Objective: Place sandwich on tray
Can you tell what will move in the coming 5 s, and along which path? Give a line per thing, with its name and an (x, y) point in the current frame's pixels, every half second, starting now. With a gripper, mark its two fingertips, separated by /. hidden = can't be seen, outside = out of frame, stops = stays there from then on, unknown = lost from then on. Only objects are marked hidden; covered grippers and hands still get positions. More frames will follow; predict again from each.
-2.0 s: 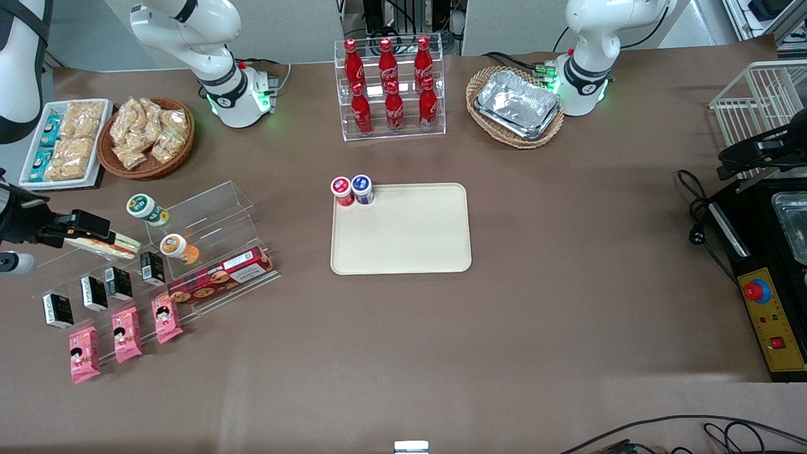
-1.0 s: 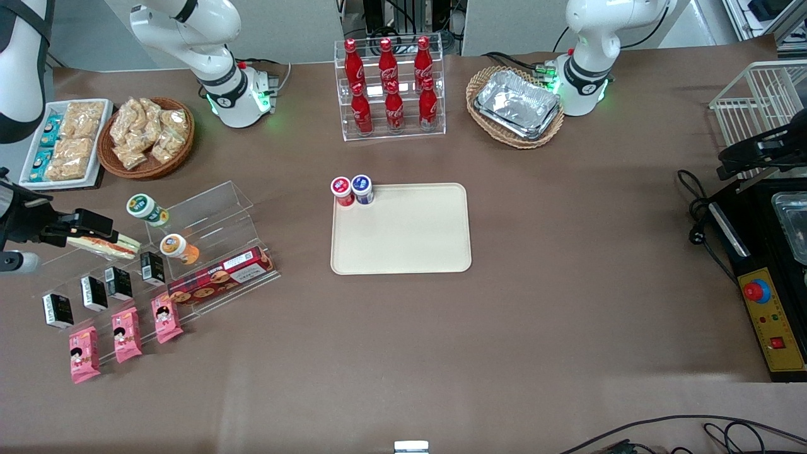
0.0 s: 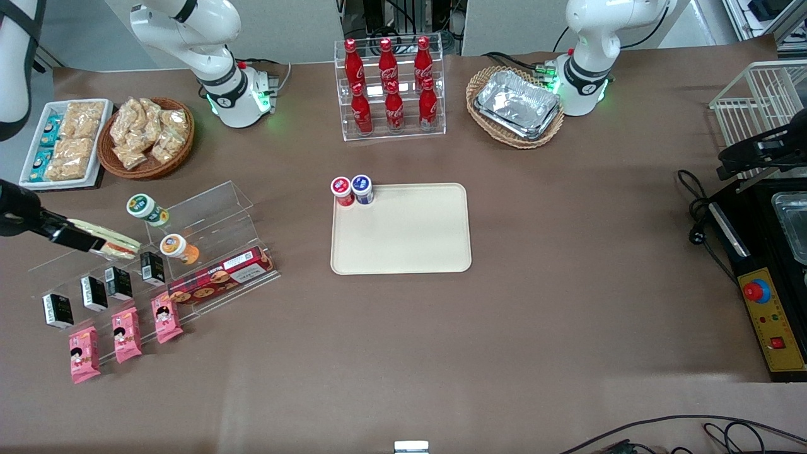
wrapped triangular sandwich: (100, 238) (100, 238) (100, 238) (100, 238) (100, 238) (100, 238) (100, 238) (100, 239) (100, 240) (93, 244) (61, 256)
gripper: (66, 224)/(101, 245) (56, 218)/(82, 248) (76, 205)/(90, 244) (80, 201)/(89, 242) (77, 202)/(80, 244) (59, 213)/(54, 253) (72, 217)/(66, 255) (86, 217)/(80, 254) (87, 223)/(83, 253) (84, 233)/(83, 247) (37, 250)/(36, 263)

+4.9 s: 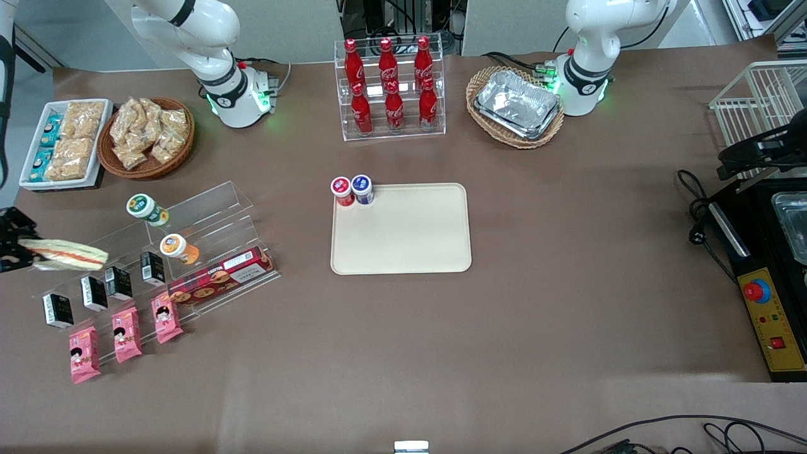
wrapped triangular sandwich: (63, 255) (54, 262) (74, 277) (142, 282) (224, 275) (300, 269) (359, 260) (379, 253) (395, 252) (402, 248) (402, 247)
gripper: (47, 247)/(46, 259) (34, 253)/(34, 266) (51, 272)/(59, 282) (119, 284)/(133, 285) (212, 273)/(226, 267) (289, 261)/(298, 250) (353, 254)/(357, 242) (385, 252)/(386, 241) (398, 259)/(397, 248) (410, 251)/(408, 240) (408, 253)/(405, 236)

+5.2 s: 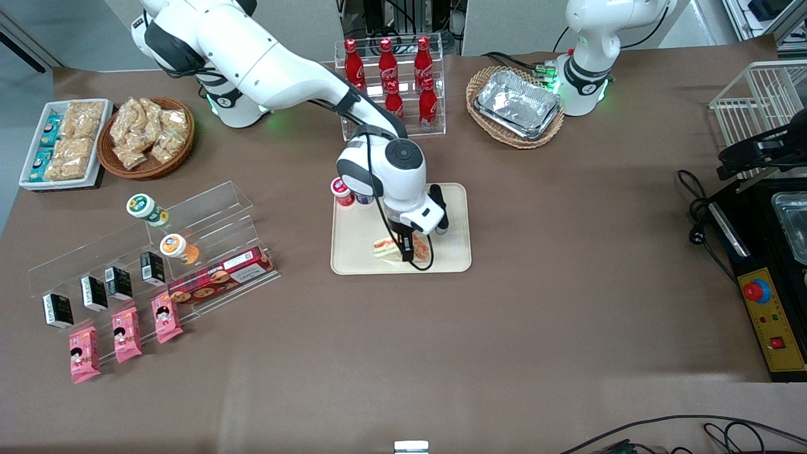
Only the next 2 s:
gripper: (406, 258)/(402, 235) (389, 264)/(391, 231) (287, 288)/(316, 256) (186, 296)/(228, 279) (75, 270)/(119, 264)

